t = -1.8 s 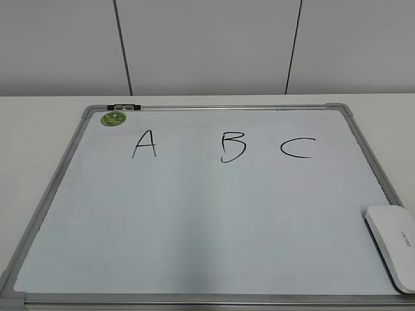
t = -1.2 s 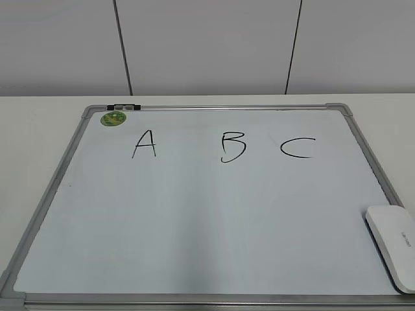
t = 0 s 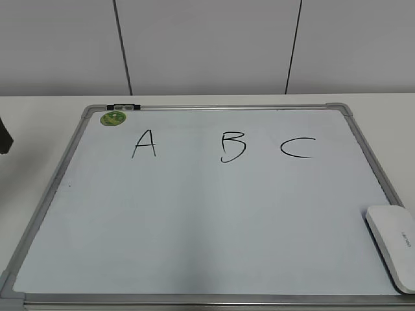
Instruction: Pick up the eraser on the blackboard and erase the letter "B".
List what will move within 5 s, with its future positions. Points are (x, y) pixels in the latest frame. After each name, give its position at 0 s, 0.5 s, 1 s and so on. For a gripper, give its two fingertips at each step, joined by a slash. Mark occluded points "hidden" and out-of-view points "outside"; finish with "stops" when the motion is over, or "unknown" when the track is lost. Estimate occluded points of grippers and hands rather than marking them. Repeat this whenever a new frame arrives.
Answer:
robot's left gripper: outside/(29, 135) (37, 149)/(59, 148) (53, 163)/(69, 162) (58, 170)/(74, 170) (61, 171)/(75, 171) (64, 173)/(73, 173) (72, 174)/(73, 174) stops
robot's right gripper: outside outside outside outside outside outside outside outside outside outside (397, 238)/outside

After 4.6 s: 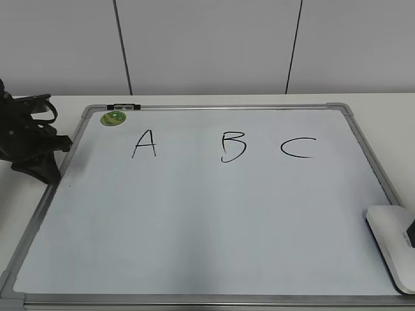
white board eraser: (396, 248) (396, 248) (396, 248) (396, 248) (397, 248) (407, 228) (383, 180) (328, 138) (262, 129) (235, 128) (229, 141)
robot's right gripper: outside (393, 240)/outside (385, 247)/outside (382, 248)/outside (383, 253)/outside (390, 235)/outside (372, 198)/(408, 189) (310, 143)/(342, 134) (243, 135)/(272, 127) (218, 131)/(244, 126) (214, 146)/(240, 142)

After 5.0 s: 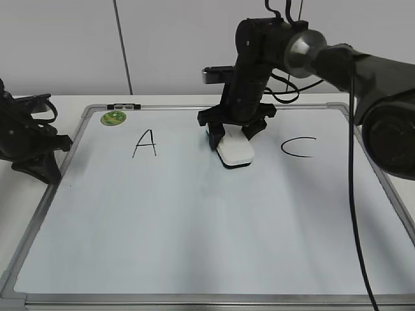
white board eraser: (230, 141) (220, 145) (217, 146) (219, 145) (232, 139) (233, 138) (225, 142) (216, 139) (217, 125) (270, 114) (323, 103)
robot's right gripper: (214, 146)/(240, 141) (206, 152)/(230, 143) (199, 154)/(223, 144) (202, 153)/(226, 143) (219, 146)/(243, 139) (239, 139)/(263, 134) (237, 139)/(261, 134) (195, 155)/(219, 146) (191, 119)/(217, 112) (210, 65)/(239, 55) (270, 98)/(299, 83)

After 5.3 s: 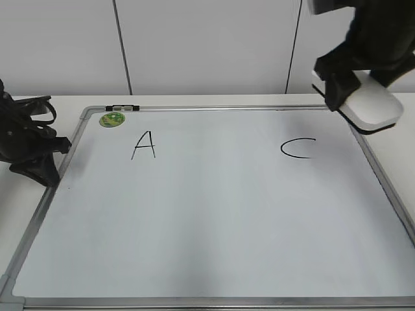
white board eraser: (357, 97) (384, 126) (407, 153) (392, 161) (370, 167) (365, 174) (367, 177) stops
robot's left gripper: (71, 178)/(72, 177) (72, 178)/(72, 178) (72, 178)/(73, 178) (71, 178)/(72, 178) (71, 178)/(73, 178) (71, 178)/(73, 178) (71, 179)/(73, 179) (71, 179)/(73, 179) (68, 181)/(74, 181) (61, 139)/(85, 137) (28, 38)/(57, 35)
robot's right gripper: (334, 105)/(368, 92) (382, 143)/outside (386, 155)/outside (370, 165)/(405, 161) (350, 167)/(381, 163) (345, 177)/(375, 173) (348, 179)/(379, 175) (348, 180)/(384, 175) (351, 141)/(388, 136) (347, 113)/(381, 109) (383, 61)/outside

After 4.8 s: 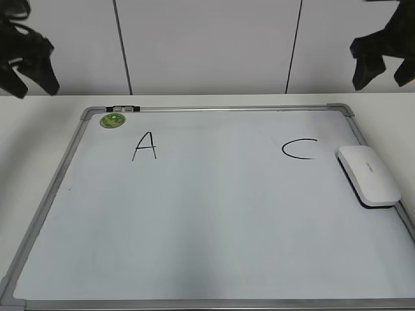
robot's left gripper: (50, 86)/(76, 83) outside outside outside outside outside outside outside outside outside outside
robot's right gripper: (360, 85)/(397, 81) (413, 25)/outside outside outside outside outside outside outside outside outside outside

